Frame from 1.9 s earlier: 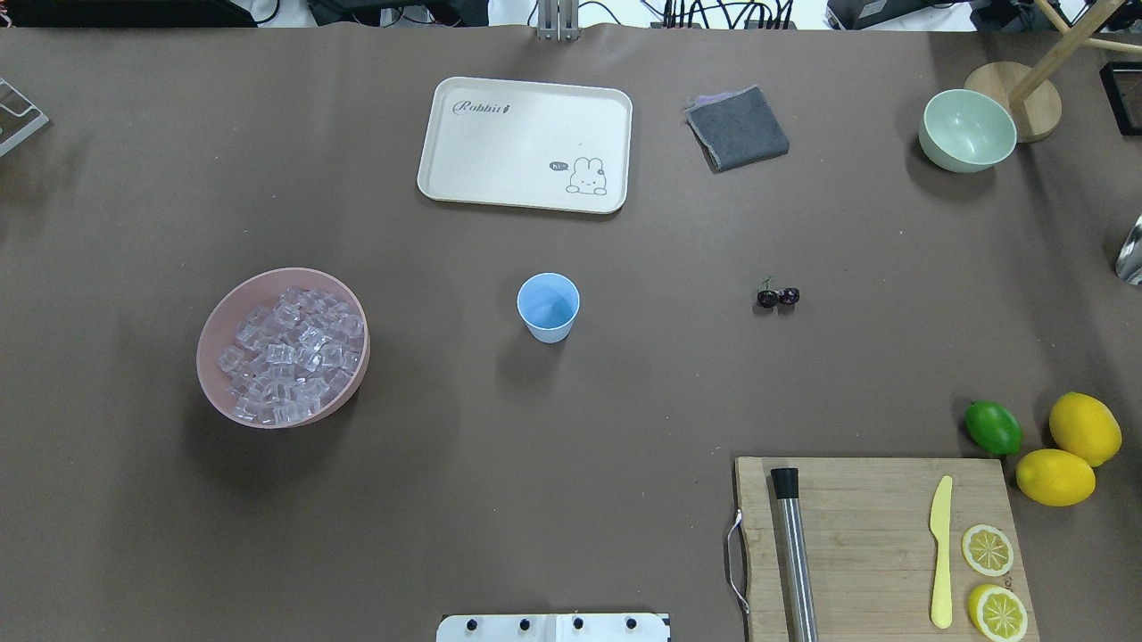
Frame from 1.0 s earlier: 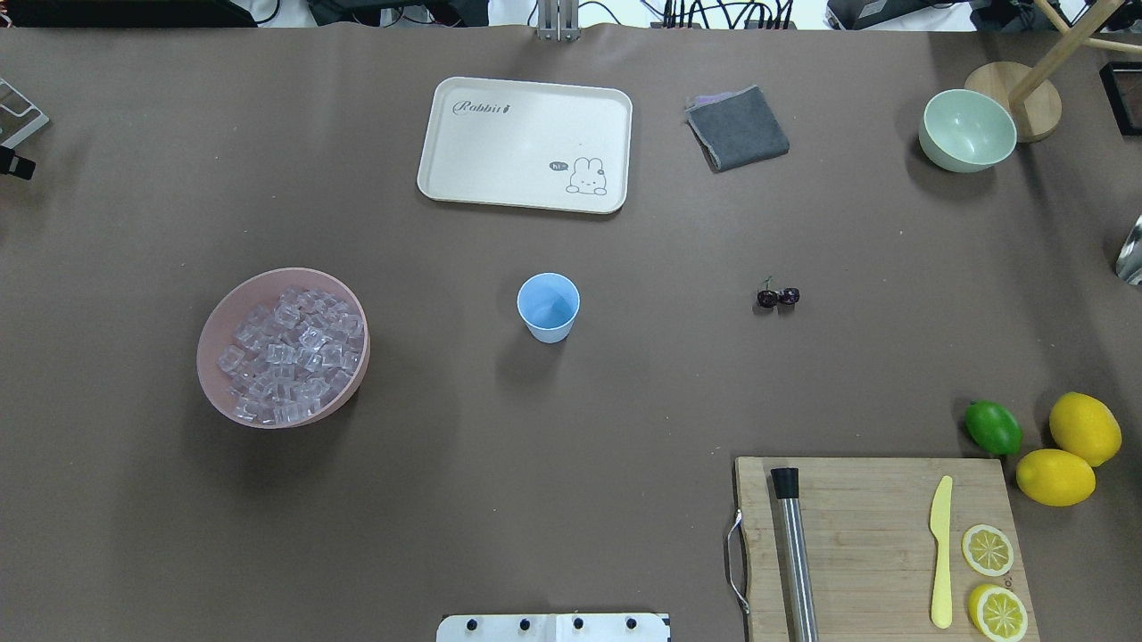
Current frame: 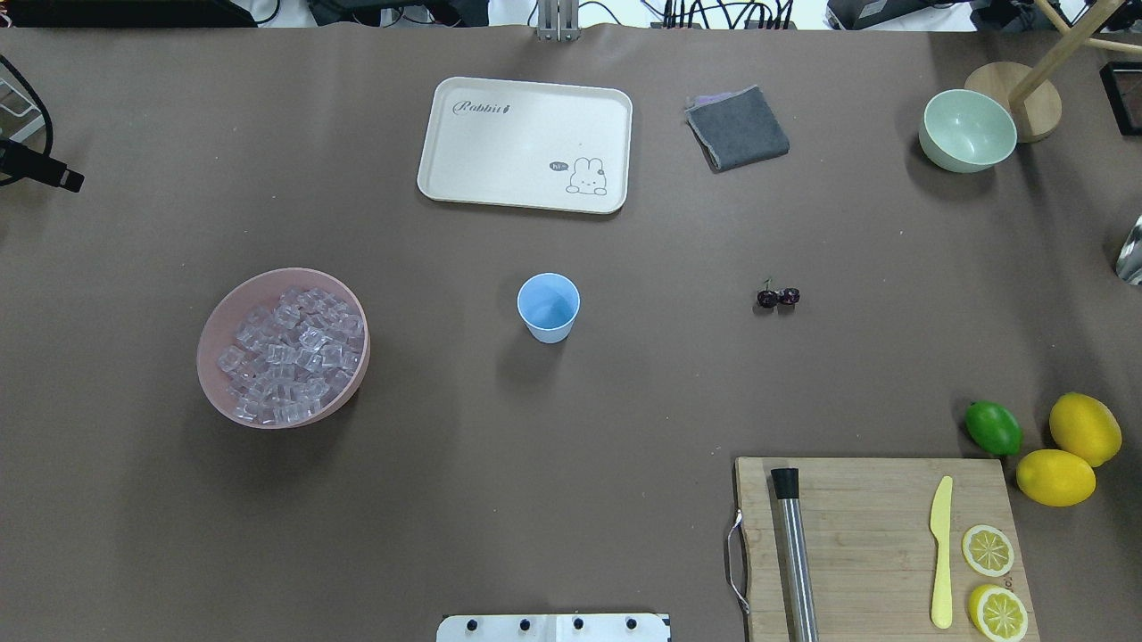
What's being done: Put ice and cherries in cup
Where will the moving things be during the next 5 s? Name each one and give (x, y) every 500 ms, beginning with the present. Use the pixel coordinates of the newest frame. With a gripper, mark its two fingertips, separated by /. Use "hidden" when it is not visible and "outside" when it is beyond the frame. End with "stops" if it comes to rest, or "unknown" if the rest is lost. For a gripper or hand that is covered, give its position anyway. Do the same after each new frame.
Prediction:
robot's left gripper: (15, 160)/(75, 182) (3, 150)/(68, 175) (3, 147)/(68, 173) (46, 119)/(114, 139) (151, 205)/(223, 219) (218, 306)/(288, 318) (236, 341)/(302, 351) (245, 340)/(310, 350) (248, 344)/(312, 354) (255, 354)/(317, 362) (264, 358)/(315, 364)
robot's right gripper: outside (1044, 221)/(1106, 216) (878, 215)/(940, 217) (810, 229)/(874, 229) (853, 215)/(918, 216) (884, 194)/(950, 196) (894, 192)/(961, 194) (899, 195)/(966, 197) (903, 199)/(970, 201) (907, 201)/(974, 204) (911, 205)/(978, 207)

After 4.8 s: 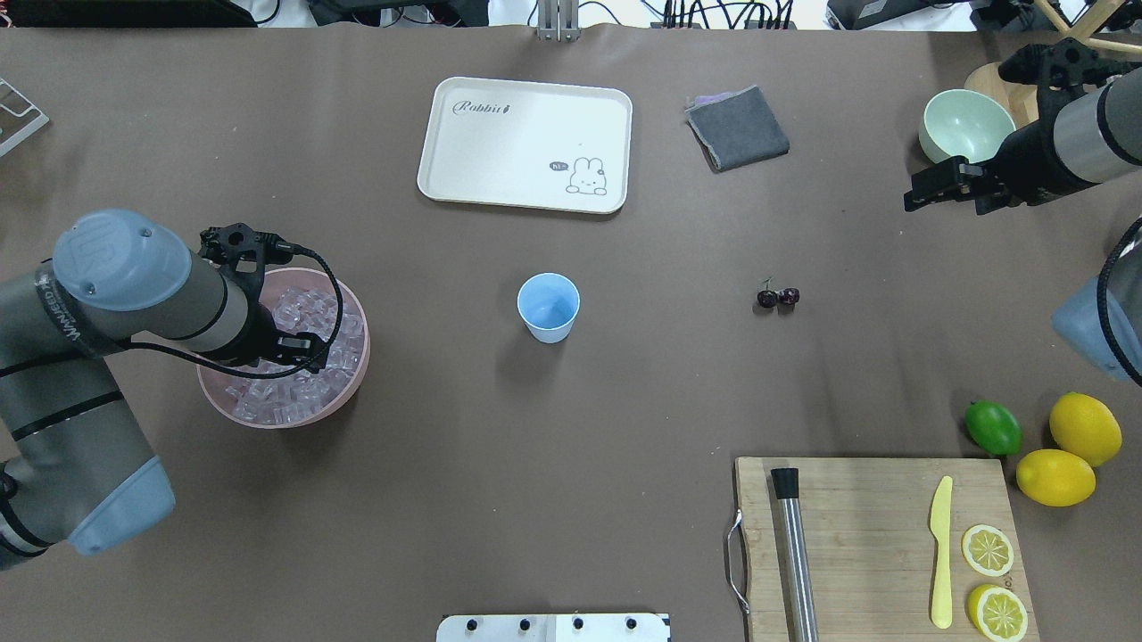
clear ice cube: (309, 358) (309, 358) (306, 345) (308, 322) (448, 256) (545, 293) (563, 305) (561, 306) (539, 312) stops
robot's left gripper: (260, 357)/(317, 364) (274, 359)/(310, 363) (276, 356)/(310, 361) (284, 316)/(319, 321) (435, 248)/(472, 250) (516, 291)/(552, 291) (539, 298)/(574, 298) (538, 298)/(575, 298) (513, 285)/(576, 286) (372, 285)/(440, 287) (307, 313)/(374, 316)
robot's right gripper: (909, 203)/(976, 205) (915, 208)/(982, 210) (915, 216)/(982, 218) (912, 218)/(979, 219) (907, 218)/(975, 218) (906, 217)/(974, 218) (915, 218)/(983, 219) stops

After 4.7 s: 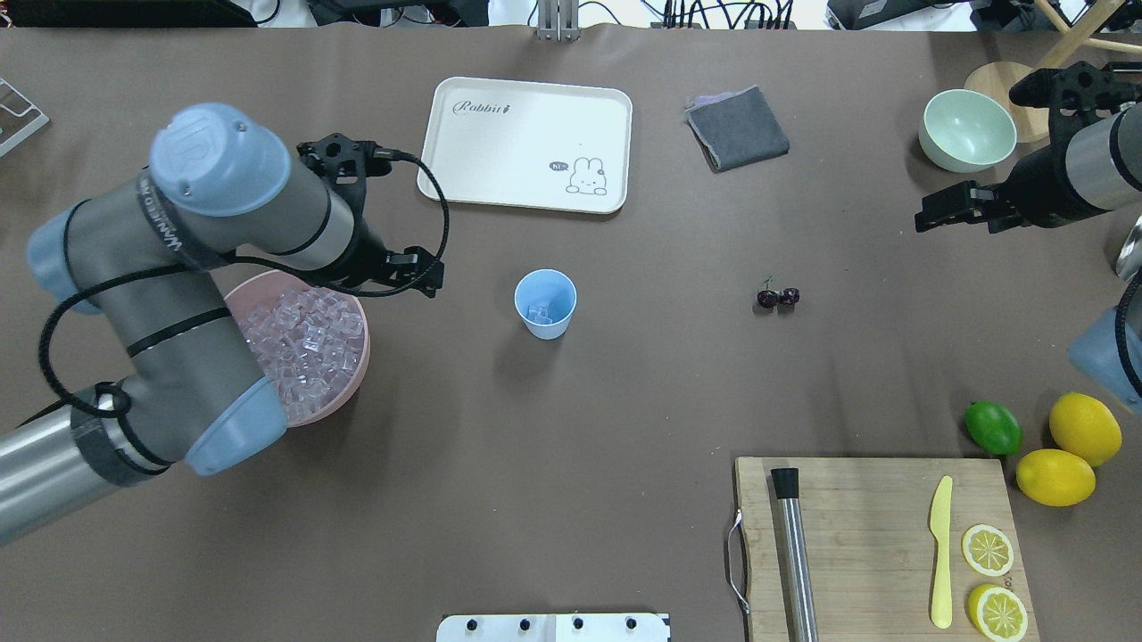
clear ice cube: (325, 328) (325, 328) (325, 328) (325, 328) (325, 328) (318, 319) (395, 287) (490, 281) (553, 293) (555, 307) (555, 307)
robot's left gripper: (339, 297)/(406, 299) (297, 318)/(363, 322) (288, 323)/(350, 328) (291, 327)/(342, 332) (296, 332)/(328, 334) (305, 328)/(321, 329) (369, 273)/(386, 273) (503, 276)/(520, 277) (535, 286)/(551, 287) (534, 285)/(562, 288) (422, 232)/(490, 237)
robot's right gripper: (919, 222)/(987, 222) (917, 219)/(986, 219) (916, 218)/(985, 217) (915, 219)/(984, 218) (911, 221)/(980, 220) (907, 222)/(976, 221) (899, 225)/(968, 224) (887, 230)/(956, 227) (889, 232)/(958, 229) (892, 235)/(961, 232) (855, 246)/(922, 243)

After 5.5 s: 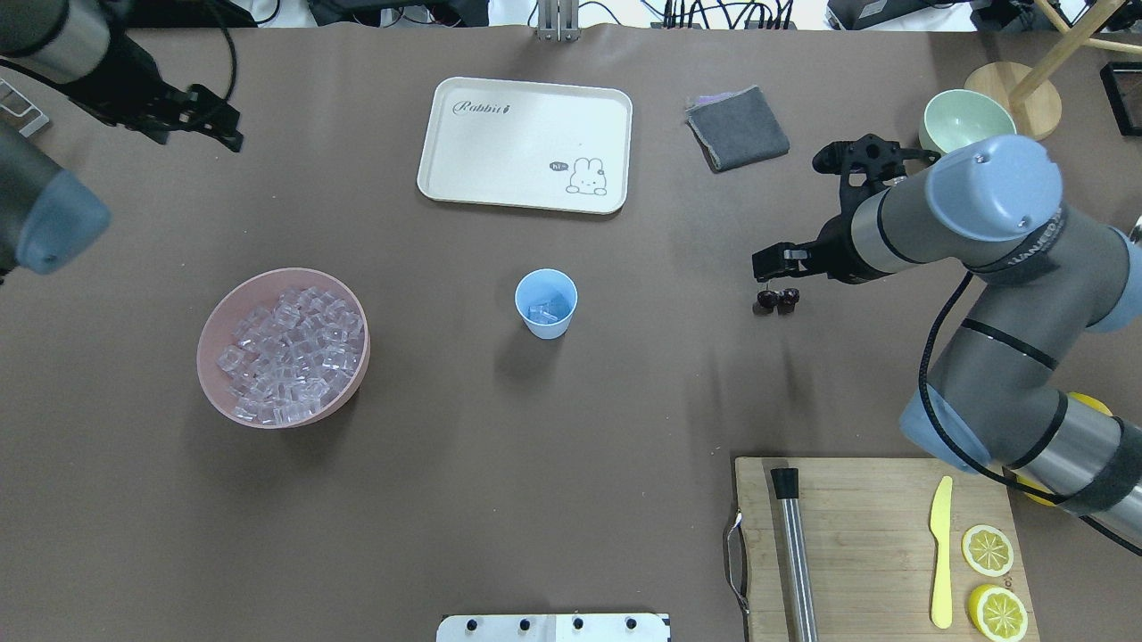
pair of dark cherries: (778, 296) (778, 296) (778, 296) (778, 296) (778, 296) (778, 296) (776, 298) (776, 298) (770, 273) (691, 235) (598, 251)
robot's left gripper: (177, 138)/(245, 147) (104, 109)/(172, 119) (100, 110)/(168, 120) (98, 111)/(166, 121) (97, 111)/(166, 121) (96, 112)/(165, 121) (99, 112)/(167, 121) (102, 113)/(170, 122) stops
robot's right gripper: (763, 272)/(828, 269) (767, 277)/(822, 272) (751, 282)/(810, 275) (742, 287)/(801, 277) (747, 291)/(805, 280) (754, 294)/(803, 285) (763, 298)/(794, 292) (767, 293)/(793, 289) (760, 269)/(780, 266) (683, 231)/(704, 230) (592, 238)/(614, 239)

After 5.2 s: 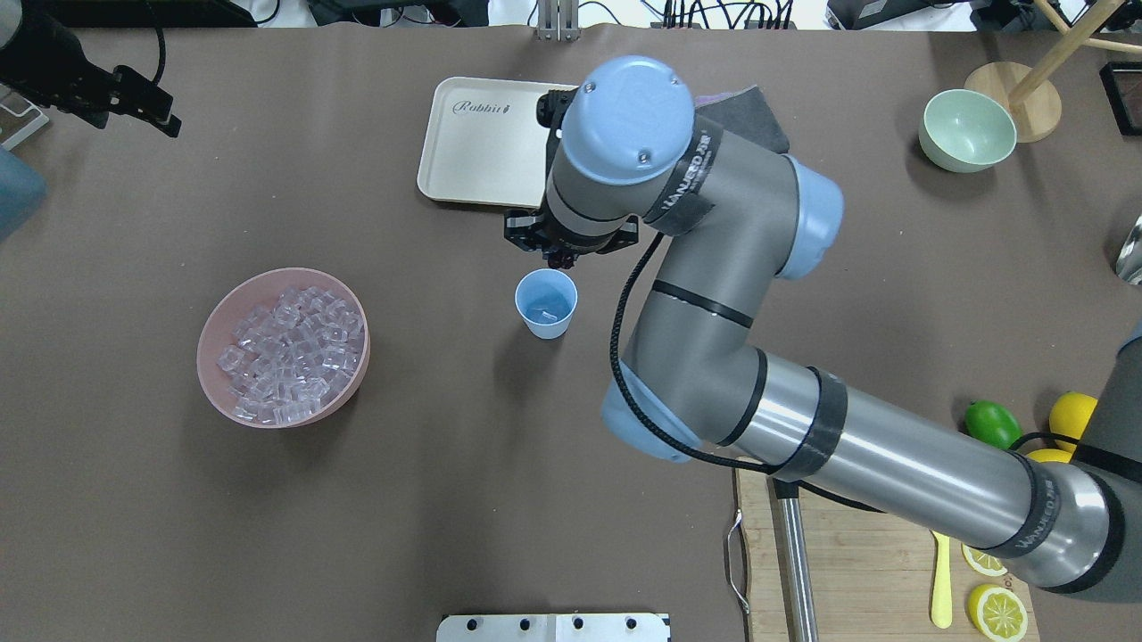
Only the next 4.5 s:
pair of dark cherries: (559, 259) (552, 273) (546, 288) (544, 295) (543, 300) stops
robot's left gripper: (107, 120)/(175, 129) (107, 120)/(175, 130) (110, 120)/(178, 130) (115, 121)/(183, 130) (95, 130)/(162, 142) outside/(55, 127) outside outside outside outside
robot's right gripper: (552, 251)/(574, 251) (526, 272)/(547, 272) (533, 283)/(556, 283) (514, 282)/(573, 283) (627, 237)/(699, 235) (899, 188)/(965, 172) (1110, 200)/outside outside outside outside

